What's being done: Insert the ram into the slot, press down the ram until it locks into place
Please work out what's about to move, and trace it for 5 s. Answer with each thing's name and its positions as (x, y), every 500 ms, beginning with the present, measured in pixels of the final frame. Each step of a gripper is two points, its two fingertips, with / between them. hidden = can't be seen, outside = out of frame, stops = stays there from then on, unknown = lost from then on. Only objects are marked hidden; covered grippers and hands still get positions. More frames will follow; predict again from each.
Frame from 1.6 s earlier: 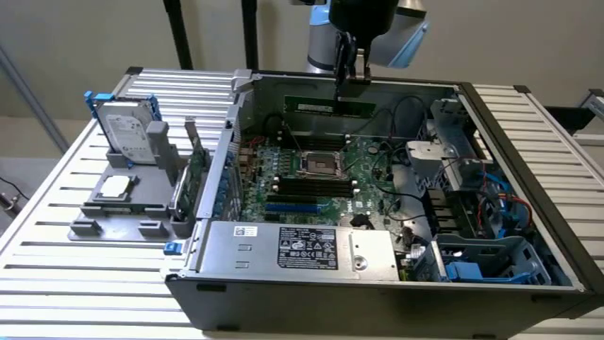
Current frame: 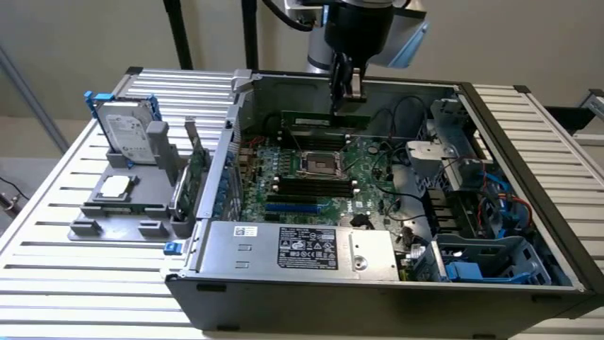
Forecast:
green RAM stick: (326, 121) (323, 126) (321, 130) (319, 135) (317, 140) (318, 144) (318, 148) (318, 152) (318, 156) (318, 160) (318, 164)
gripper: (337, 116)/(338, 117) (332, 121)/(332, 122) (329, 125)/(329, 127) (328, 130)/(328, 131) (328, 134)/(328, 135) (328, 138)/(329, 139) (327, 142)/(328, 144) (327, 146)/(327, 148) (327, 150)/(327, 152) (327, 154)/(328, 155) (327, 158)/(327, 159)

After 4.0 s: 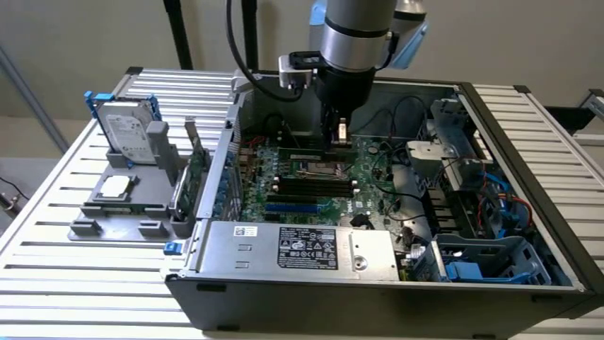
green RAM stick: (318, 156) (318, 160) (318, 164) (318, 168) (317, 172) (317, 176) stops
gripper: (327, 150)/(327, 152) (327, 154)/(328, 155) (327, 158)/(327, 159) (326, 162)/(326, 163) (325, 166)/(326, 167) (325, 170)/(325, 171) stops

